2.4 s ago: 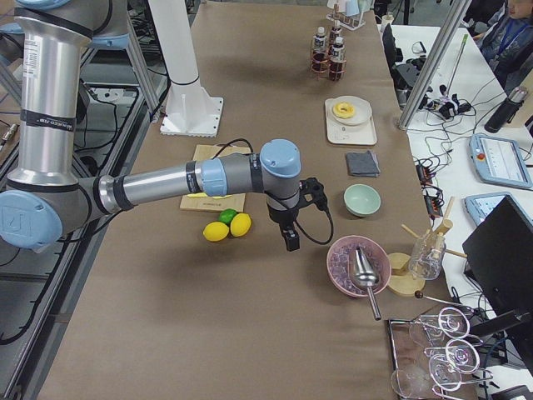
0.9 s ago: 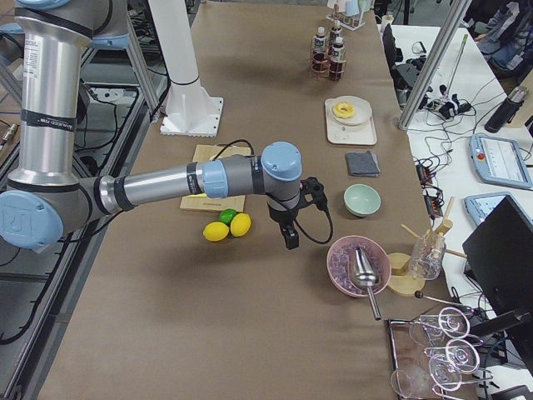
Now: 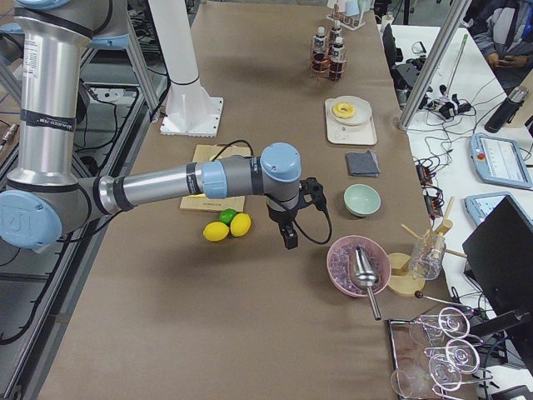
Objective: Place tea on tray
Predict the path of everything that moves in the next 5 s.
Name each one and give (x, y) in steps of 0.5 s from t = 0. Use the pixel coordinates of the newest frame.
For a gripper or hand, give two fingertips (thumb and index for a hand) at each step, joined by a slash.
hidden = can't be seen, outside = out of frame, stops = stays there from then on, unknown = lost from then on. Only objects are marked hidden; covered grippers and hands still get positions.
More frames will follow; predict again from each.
hand on the left: (497, 58)/(496, 66) (492, 55)/(489, 63) outside outside outside (486, 16)/(480, 24) outside outside outside outside outside
hand on the right: (505, 57)/(498, 63) (498, 65)/(491, 68) outside outside outside outside outside outside outside outside outside

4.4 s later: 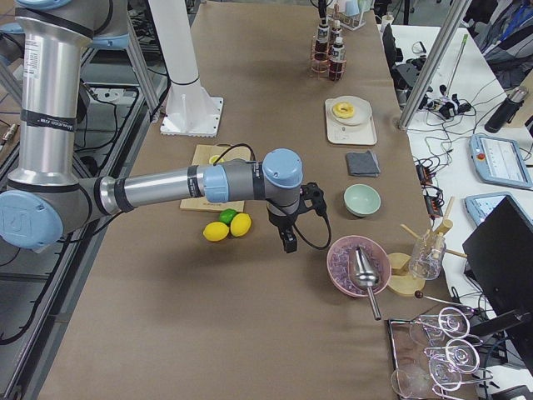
dark tea bottle with white cap: (321, 41) (311, 46) (300, 51) (287, 62) (271, 84) (265, 93) (263, 97) stops
left gripper: (291, 252)/(289, 248) (295, 246)/(293, 242) (299, 241)/(297, 237) (303, 235)/(302, 231) (309, 227)/(307, 223) (310, 225)/(308, 221) (309, 225)/(307, 221) (308, 224)/(307, 220) (310, 185)/(308, 182) (304, 148)/(303, 145) (289, 113)/(289, 110)
right gripper: (323, 23)/(323, 19) (313, 28)/(313, 24) (303, 33)/(303, 28) (290, 43)/(290, 39) (273, 66)/(273, 62) (267, 76)/(266, 72) (264, 80)/(264, 76) (263, 84)/(262, 80) (276, 70)/(275, 66) (288, 53)/(287, 49) (299, 29)/(299, 26)

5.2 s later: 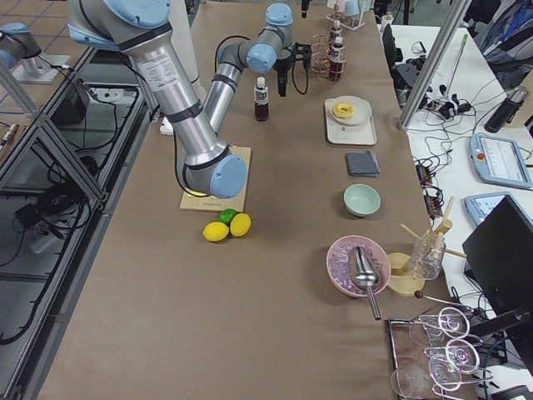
dark tea bottle with white cap: (261, 100) (261, 100) (261, 100) (263, 98) (264, 96) (266, 94) (303, 103) (327, 111) (349, 120) (352, 120) (355, 121)
left gripper: (282, 97)/(282, 93) (274, 91)/(274, 88) (266, 86)/(266, 82) (265, 83)/(265, 79) (264, 81)/(264, 77) (264, 79)/(264, 74) (304, 85)/(304, 81) (331, 94)/(331, 89) (354, 102)/(354, 98) (358, 103)/(357, 99) (360, 105)/(360, 101)
hand on the left: outside outside (469, 12)/(464, 19) (479, 10)/(477, 15) (490, 7)/(492, 10) (501, 4)/(507, 5) (507, 2)/(515, 4) (497, 18)/(502, 22) (484, 38)/(484, 45) (482, 41)/(482, 49) (481, 43)/(481, 51)

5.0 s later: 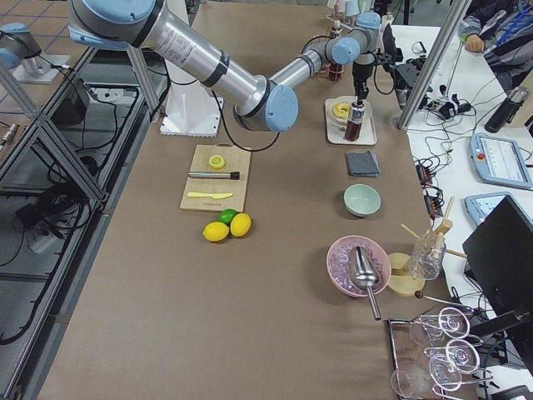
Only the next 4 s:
left gripper: (361, 104)/(360, 100) (359, 115)/(358, 109) (354, 144)/(353, 139) (345, 203)/(343, 198) (324, 237)/(322, 232) (304, 270)/(302, 265) (297, 282)/(294, 277) stops
hand on the left: (481, 43)/(481, 51) (481, 43)/(481, 51) (481, 43)/(481, 51) (481, 43)/(481, 51) (481, 43)/(481, 51) (481, 43)/(481, 51) (477, 43)/(474, 50) (469, 43)/(462, 48) (463, 43)/(453, 47)

